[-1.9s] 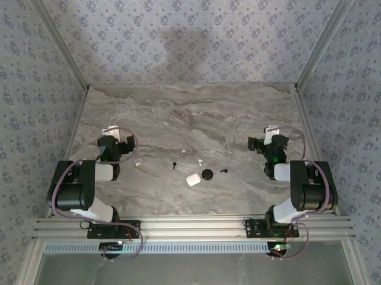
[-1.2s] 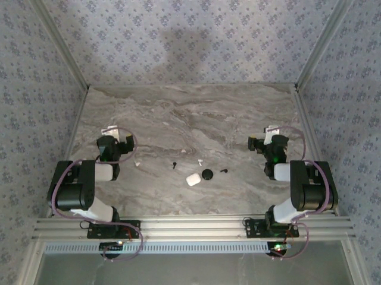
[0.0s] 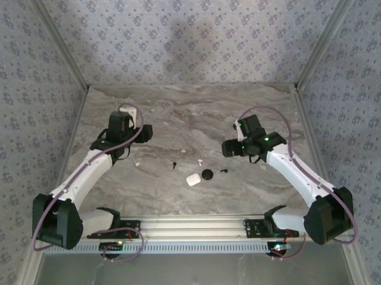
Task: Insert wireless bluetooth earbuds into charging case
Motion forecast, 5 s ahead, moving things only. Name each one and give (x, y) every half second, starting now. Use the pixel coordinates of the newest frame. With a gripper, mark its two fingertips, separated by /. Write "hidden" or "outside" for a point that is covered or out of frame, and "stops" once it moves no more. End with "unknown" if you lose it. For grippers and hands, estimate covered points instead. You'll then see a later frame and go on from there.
round black charging case: (207, 175) (207, 175) (207, 175) (207, 175) (209, 174) (206, 157) (194, 143) (186, 143) (186, 143) (186, 144) (190, 148)
robot's left gripper: (132, 128)/(148, 127) (138, 151)/(152, 149) (139, 153)/(153, 150) (139, 153)/(153, 151) (140, 153)/(153, 151) (156, 145)/(165, 147) (178, 145)/(184, 153) (181, 142)/(188, 151) (181, 140)/(187, 146) (183, 143)/(186, 147) (188, 150)/(189, 153)
robot's right gripper: (225, 150)/(242, 148) (209, 172)/(223, 170) (200, 171)/(214, 169) (201, 176)/(215, 174) (204, 176)/(214, 174) (203, 153)/(212, 156) (191, 139)/(196, 144) (184, 139)/(188, 144) (182, 141)/(187, 145) (186, 140)/(193, 144) (206, 146)/(210, 138)

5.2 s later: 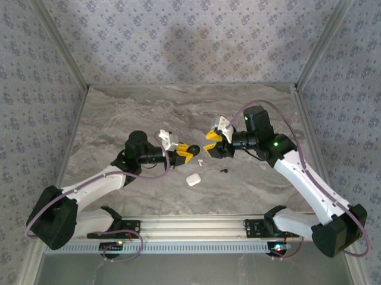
robot's left gripper: (191, 150)/(192, 153) (192, 154)/(192, 157) (193, 155)/(193, 158) (193, 156)/(193, 159) (193, 152)/(194, 161) (191, 151)/(193, 163) (193, 152)/(194, 163) (193, 155)/(194, 161) stops
robot's right gripper: (204, 149)/(206, 139) (197, 157)/(197, 146) (196, 159)/(195, 150) (197, 159)/(196, 152) (198, 156)/(197, 153) (198, 156)/(198, 153) (196, 158)/(196, 155) (195, 157)/(194, 155) (195, 158)/(194, 148) (198, 147)/(199, 138) (209, 134)/(214, 129)

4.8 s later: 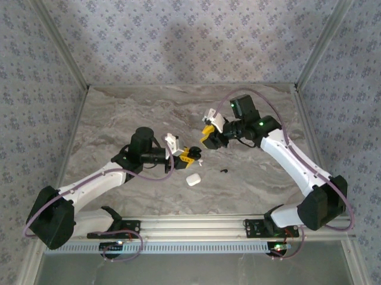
robot's right gripper: (201, 141)/(203, 134) (219, 149)/(228, 150) (224, 169)/(233, 174) (222, 170)/(230, 174) (220, 163)/(228, 166) (221, 164)/(230, 162) (223, 171)/(230, 163) (227, 172)/(228, 165) (226, 172)/(225, 166) stops

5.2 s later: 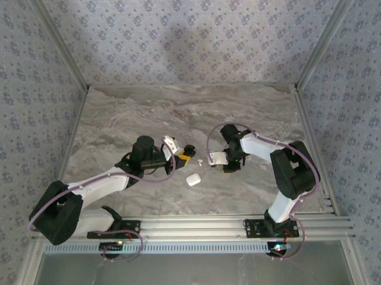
round black charging case: (189, 151) (192, 149) (196, 147) (200, 142) (201, 140) (201, 139) (202, 137) (201, 136) (201, 134) stops
black earbud: (226, 170) (222, 154) (218, 139) (214, 131) (211, 131) (209, 130) (206, 130) (205, 129) (204, 128) hidden hidden
robot's left gripper: (188, 153)/(189, 156) (189, 153)/(190, 156) (195, 150)/(196, 153) (200, 144)/(201, 147) (201, 142)/(203, 144) (202, 141)/(203, 144) (201, 140)/(203, 142) (201, 139)/(203, 142) (201, 138)/(203, 140) stops
robot's right gripper: (225, 171)/(224, 168) (221, 156)/(221, 154) (217, 142)/(218, 140) (212, 135)/(214, 133) (209, 133)/(211, 131) (205, 134)/(208, 132) (205, 134)/(207, 132) (204, 133)/(206, 131) stops

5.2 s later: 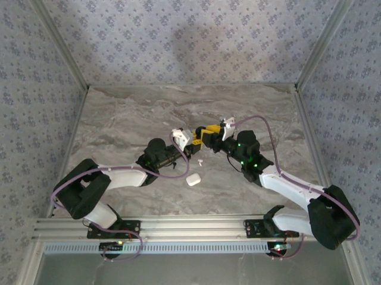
round black charging case: (201, 132) (199, 133) (195, 134) (185, 135) (182, 135) (178, 136) stops
black earbud: hidden (209, 156) (214, 147) (214, 147) (214, 147) (214, 147) (213, 148) stops
robot's left gripper: (201, 135)/(203, 138) (201, 135)/(203, 138) (193, 137)/(195, 140) (184, 138)/(186, 140) (178, 138)/(181, 140) stops
robot's right gripper: (201, 132)/(207, 129) (200, 131)/(208, 126) (214, 123)/(223, 123) (212, 130)/(219, 133) (206, 143)/(214, 144) (205, 144)/(212, 145) (202, 149)/(208, 149) (205, 151)/(213, 151) (212, 147)/(220, 148) (211, 147)/(217, 148) (210, 148)/(216, 149)

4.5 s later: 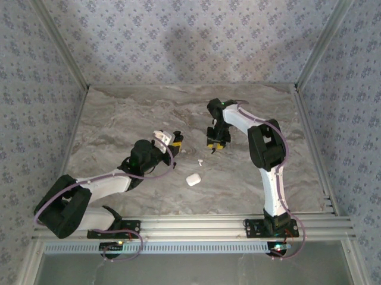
round black charging case: (177, 137) (177, 137) (177, 137) (178, 138) (181, 142) (189, 143) (193, 142) stops
black earbud: (213, 151) (213, 151) (214, 151) (214, 151) (216, 149) (216, 148) (225, 150) (228, 151) stops
robot's left gripper: (177, 140)/(179, 142) (177, 140)/(179, 142) (177, 140)/(179, 142) (177, 141)/(179, 142) (179, 144)/(181, 146) (188, 146)/(190, 148) (194, 144)/(196, 146) (193, 146)/(195, 148) stops
robot's right gripper: (211, 147)/(216, 148) (210, 148)/(216, 149) (211, 149)/(216, 149) (212, 149)/(216, 149) (215, 149)/(219, 149) (215, 140)/(220, 139) (215, 139)/(220, 138) (226, 146)/(233, 145) (224, 148)/(231, 147) stops

